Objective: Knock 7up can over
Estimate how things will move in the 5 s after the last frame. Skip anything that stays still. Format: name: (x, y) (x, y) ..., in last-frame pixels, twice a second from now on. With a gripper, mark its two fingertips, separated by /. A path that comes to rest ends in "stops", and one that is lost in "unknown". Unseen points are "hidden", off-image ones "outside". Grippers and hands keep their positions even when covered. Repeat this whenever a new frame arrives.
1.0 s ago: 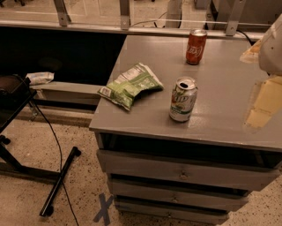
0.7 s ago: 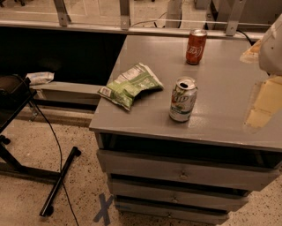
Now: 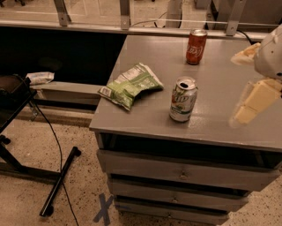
silver and green 7up can: (183, 100) (183, 100) (183, 100) (183, 100) (183, 100) (183, 100) (183, 100) (183, 99) (185, 95) (186, 80) (187, 75)
robot gripper with yellow fingers: (234, 124)/(233, 60) (201, 104)/(216, 52) (187, 96)/(209, 50) (184, 99)/(207, 55) (182, 112)/(204, 69) (171, 119)/(196, 79) (163, 117)/(190, 82) (160, 110)/(186, 84) (163, 101)/(180, 86) (167, 89)/(182, 73) (171, 87)/(183, 71)

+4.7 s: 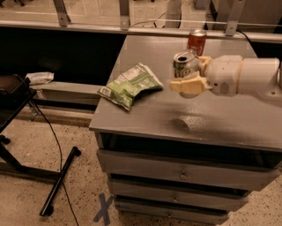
silver and green 7up can: (187, 74) (187, 75) (193, 93) (195, 105) (195, 109) (195, 108) (188, 110) (182, 112) stops
robot gripper with yellow fingers: (169, 85)/(182, 69) (173, 88)/(183, 72) (182, 109)/(187, 90) (193, 126)/(190, 98) (198, 134)/(189, 95) (205, 137)/(193, 90) (213, 138)/(201, 90) (216, 138)/(205, 90) (216, 138)/(205, 90) (218, 136)/(206, 88) (222, 129)/(209, 85)

